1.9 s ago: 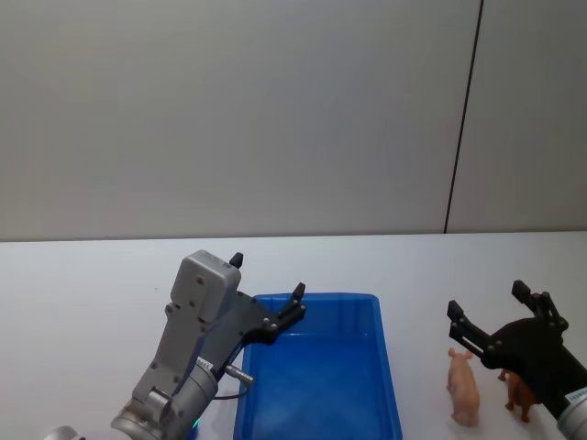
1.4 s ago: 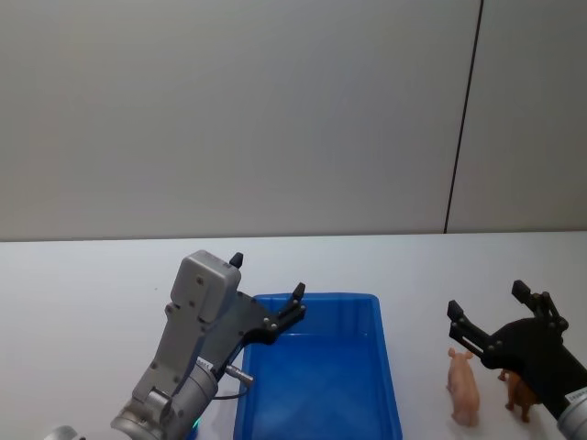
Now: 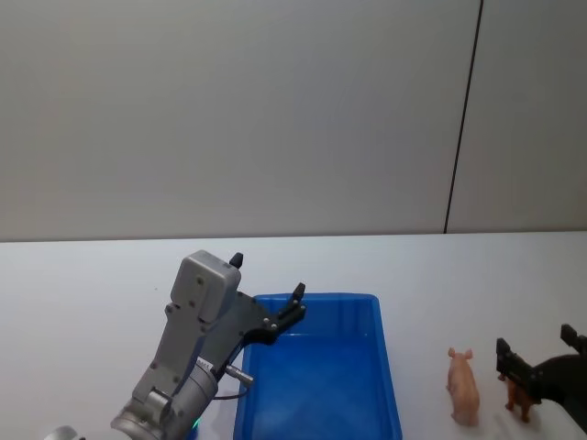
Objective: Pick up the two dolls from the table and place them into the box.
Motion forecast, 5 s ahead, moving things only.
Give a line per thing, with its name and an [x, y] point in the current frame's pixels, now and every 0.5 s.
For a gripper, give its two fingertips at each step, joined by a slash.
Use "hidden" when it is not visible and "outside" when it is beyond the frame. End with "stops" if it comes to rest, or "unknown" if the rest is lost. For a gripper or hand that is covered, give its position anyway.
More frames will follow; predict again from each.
brown toy animal: [520, 385] [520, 385] [520, 385] [519, 380] [505, 344] [454, 309] [415, 335] [382, 376] [355, 409] stops
right gripper: [501, 341]/[565, 327] [502, 361]/[557, 348] [504, 380]/[549, 369] [507, 380]/[539, 372] [493, 349]/[524, 339] [444, 318]/[475, 304] [405, 313]/[442, 293] [369, 313]/[415, 288] [349, 316]/[402, 288] [388, 329]/[445, 305] [426, 341]/[488, 322]

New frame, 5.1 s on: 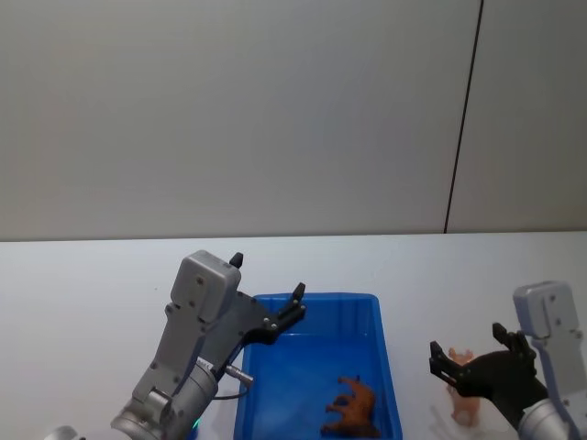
pink toy pig: [463, 387] [463, 387] [463, 387] [461, 381] [468, 365] [438, 330] [379, 319] [320, 366] [289, 385] stops
right gripper: [434, 344]/[496, 325] [436, 371]/[497, 354] [436, 391]/[490, 377] [449, 392]/[479, 384] [456, 377]/[485, 369] [428, 345]/[457, 335] [373, 321]/[402, 307] [335, 311]/[376, 289] [352, 306]/[407, 282] [400, 303]/[459, 285] [424, 305]/[485, 289]

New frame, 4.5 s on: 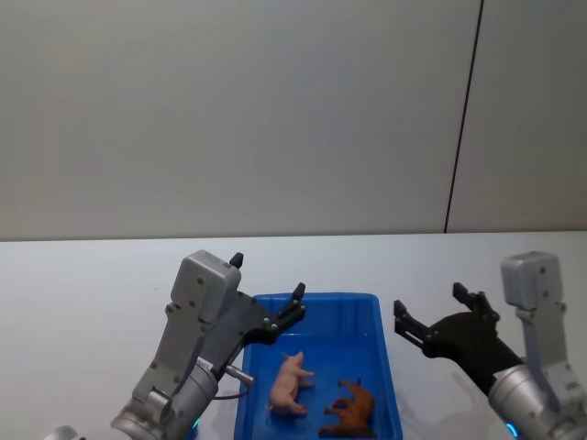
small round blue toy: [178, 422] [178, 422] [178, 422] [178, 422] [178, 422] [178, 422] [176, 421] [170, 418] [172, 398] [193, 352] [239, 351]
left gripper: [239, 256]/[302, 285] [236, 257]/[298, 287] [211, 271]/[274, 297] [183, 302]/[245, 325] [162, 335]/[223, 355] [154, 362]/[211, 380] [156, 382]/[201, 397] [160, 392]/[184, 399] [164, 373]/[183, 379] [187, 323]/[203, 331] [231, 293]/[259, 310]
right gripper: [398, 303]/[457, 285] [423, 304]/[485, 289] [431, 305]/[494, 291] stops

